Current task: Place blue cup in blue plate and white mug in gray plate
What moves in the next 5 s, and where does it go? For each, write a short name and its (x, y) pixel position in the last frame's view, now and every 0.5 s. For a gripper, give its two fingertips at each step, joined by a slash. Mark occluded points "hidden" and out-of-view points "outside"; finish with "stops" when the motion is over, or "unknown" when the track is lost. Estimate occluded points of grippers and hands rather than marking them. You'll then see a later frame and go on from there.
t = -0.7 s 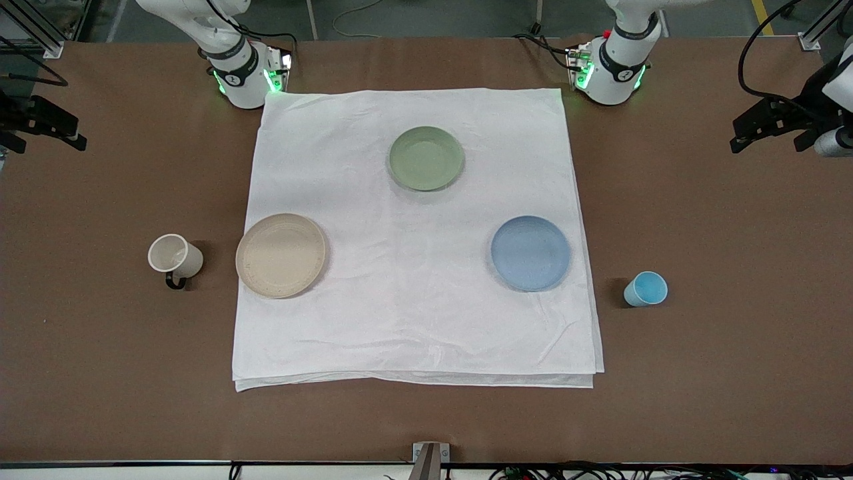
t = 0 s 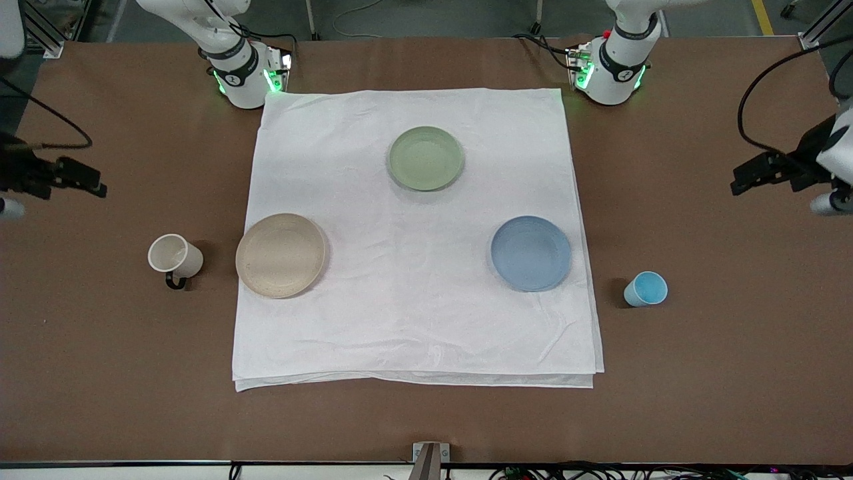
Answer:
white mug with black handle: (175, 259) (176, 258) (178, 257) (180, 256) (220, 243) (276, 239) (283, 241) stops
blue cup: (645, 289) (645, 289) (645, 289) (645, 289) (626, 282) (570, 256) (528, 252) stops
robot's left gripper: (734, 191)/(788, 188) (680, 264)/(722, 260) (659, 282)/(688, 278) (651, 289)/(667, 287) (643, 283)/(644, 283) (572, 249)/(573, 249) (539, 250)/(540, 250) (556, 264)/(582, 255) (682, 236)/(734, 225) (732, 173)/(795, 169) (734, 136)/(795, 136)
robot's right gripper: (52, 195)/(104, 193) (116, 280)/(156, 281) (154, 278)/(184, 279) (170, 276)/(177, 277) (207, 264)/(214, 266) (272, 257)/(278, 258) (261, 257)/(276, 261) (184, 256)/(223, 262) (69, 245)/(113, 245) (83, 225)/(128, 236) (69, 195)/(118, 200)

